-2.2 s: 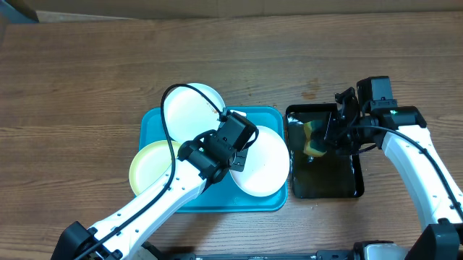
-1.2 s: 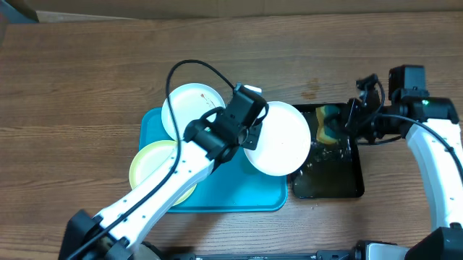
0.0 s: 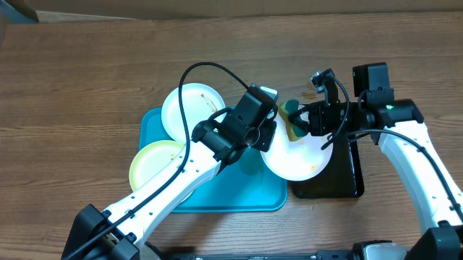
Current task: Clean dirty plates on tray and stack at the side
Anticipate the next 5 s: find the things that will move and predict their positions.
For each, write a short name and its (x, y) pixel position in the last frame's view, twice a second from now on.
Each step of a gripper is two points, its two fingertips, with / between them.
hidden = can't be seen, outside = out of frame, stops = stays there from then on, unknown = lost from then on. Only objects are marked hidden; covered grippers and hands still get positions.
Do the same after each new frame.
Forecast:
pale pink plate: (296, 142) (294, 143) (292, 144) (290, 143) (289, 142) (288, 142) (288, 142) (286, 139) (280, 125) (306, 105) (310, 93)
yellow-green sponge: (292, 120) (291, 131) (293, 143) (302, 146) (293, 149) (285, 159) (285, 160) (297, 153) (323, 138) (333, 151) (336, 160)
robot's left gripper: (264, 125)/(264, 125) (264, 125)/(264, 125) (263, 125)/(263, 125) (260, 124)/(260, 124) (259, 124)/(259, 124) (259, 123)/(259, 123) (259, 123)/(259, 123) (258, 123)/(258, 123) (248, 106)/(248, 106) (283, 91)/(284, 91) (289, 83)/(289, 83)
robot's right gripper: (291, 119)/(291, 119) (289, 130)/(289, 130) (293, 143)/(293, 143) (299, 145)/(299, 145) (290, 149)/(290, 149) (280, 159)/(280, 159) (283, 160)/(283, 160) (299, 151)/(299, 152) (320, 133)/(320, 133) (331, 151)/(331, 151) (323, 155)/(343, 166)

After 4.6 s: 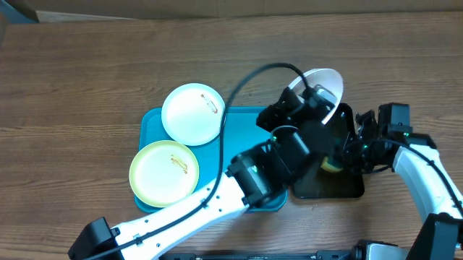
pale pink plate: (313, 101) (310, 91) (314, 91) (308, 89) (269, 102) (151, 89) (101, 105) (101, 114) (98, 117) stops
robot's left gripper: (288, 88)/(288, 88) (293, 83)/(293, 83) (298, 83)/(298, 83) (288, 87)/(288, 88) (235, 84)/(235, 84) (89, 96)/(89, 96) (84, 131)/(84, 131) (64, 141)/(80, 122) (112, 102)/(119, 91) (162, 106)/(172, 100) (158, 111)/(165, 107)
robot's right gripper: (331, 154)/(333, 155) (320, 156)/(344, 168) (318, 154)/(343, 168) (324, 139)/(351, 153) (326, 137)/(350, 148) (314, 141)/(340, 150) (308, 139)/(336, 146) (310, 138)/(341, 145) (344, 132)/(361, 140) (347, 143)/(359, 150) (330, 142)/(330, 142)

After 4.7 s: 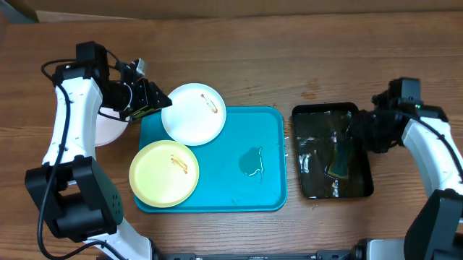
robot's left gripper: (161, 108)/(170, 102) (157, 112)/(166, 108) (158, 113)/(165, 109) (158, 113)/(165, 109) (156, 113)/(164, 110) (156, 113)/(164, 110) (155, 109)/(163, 106) (154, 116)/(162, 112) (149, 114)/(159, 110) stops
robot's right gripper: (342, 132)/(356, 140) (316, 154)/(316, 154) (297, 162)/(297, 162) (294, 155)/(295, 155) (294, 142)/(295, 143) (288, 144)/(291, 145) (252, 120)/(271, 121) (224, 96)/(244, 92) (215, 98)/(231, 92) (213, 100)/(219, 98) (219, 99)/(219, 99)

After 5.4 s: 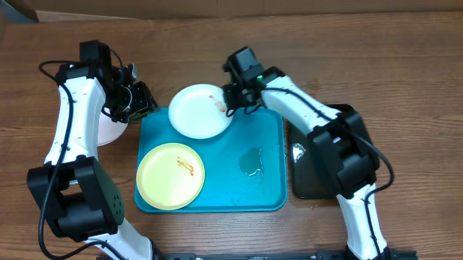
pale blue plate: (200, 111) (229, 105) (235, 116) (230, 122) stops
robot's left gripper: (148, 113)/(159, 108) (150, 112)/(163, 106) (188, 113)/(203, 111) (185, 116)/(201, 114) (190, 122)/(204, 120) (201, 122)/(211, 121) (201, 122)/(211, 122) (200, 120)/(208, 119) (201, 120)/(206, 120) (204, 120)/(204, 120) (197, 120)/(197, 120)
robot's right gripper: (232, 100)/(232, 100) (262, 103)/(262, 103) (268, 124)/(268, 124) (262, 132)/(262, 132) (263, 132)/(263, 132) (263, 132)/(263, 132) (262, 132)/(263, 132) (262, 132)/(263, 132) (262, 131)/(262, 131) (260, 131)/(265, 132) (270, 114)/(302, 116)

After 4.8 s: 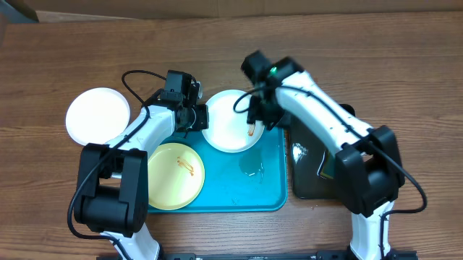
pale blue plate: (233, 121) (223, 117) (213, 114) (223, 121) stops
robot's left gripper: (202, 121)/(203, 121) (187, 107)/(187, 107) (177, 114)/(177, 114) (187, 117)/(187, 117) stops
robot's right gripper: (257, 122)/(281, 125) (295, 118)/(331, 122) (321, 138)/(362, 148) (319, 157)/(347, 170) (329, 175)/(334, 177) (315, 157)/(348, 171) (317, 150)/(342, 161) (311, 151)/(343, 163) (329, 164)/(330, 164) (328, 154)/(329, 154) (325, 154)/(326, 154)

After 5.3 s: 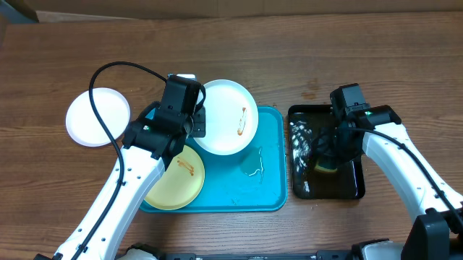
pale blue plate: (224, 117) (226, 113) (228, 114) (231, 116) (232, 116) (232, 116) (233, 118) (234, 120) (228, 122) (221, 124) (216, 126)
yellow-green sponge: (327, 157) (324, 152) (322, 152) (320, 145) (322, 135) (330, 134) (315, 130) (296, 125) (271, 118) (246, 112) (226, 106)
robot's left gripper: (189, 114)/(189, 114) (190, 108)/(190, 108) (190, 109)/(190, 109) (196, 110)/(196, 110) (196, 110)/(196, 110) (196, 110)/(196, 110) (198, 111)/(198, 111) (199, 114)/(199, 114) (195, 117)/(195, 117) (189, 119)/(189, 119) (185, 122)/(185, 122)
robot's right gripper: (326, 152)/(327, 153) (325, 148)/(325, 148) (323, 147)/(324, 147) (320, 146)/(321, 146) (322, 131)/(323, 131) (328, 128)/(328, 128) (334, 131)/(335, 131) (290, 121)/(290, 121) (241, 122)/(241, 121) (231, 111)/(231, 111) (227, 104)/(228, 103)

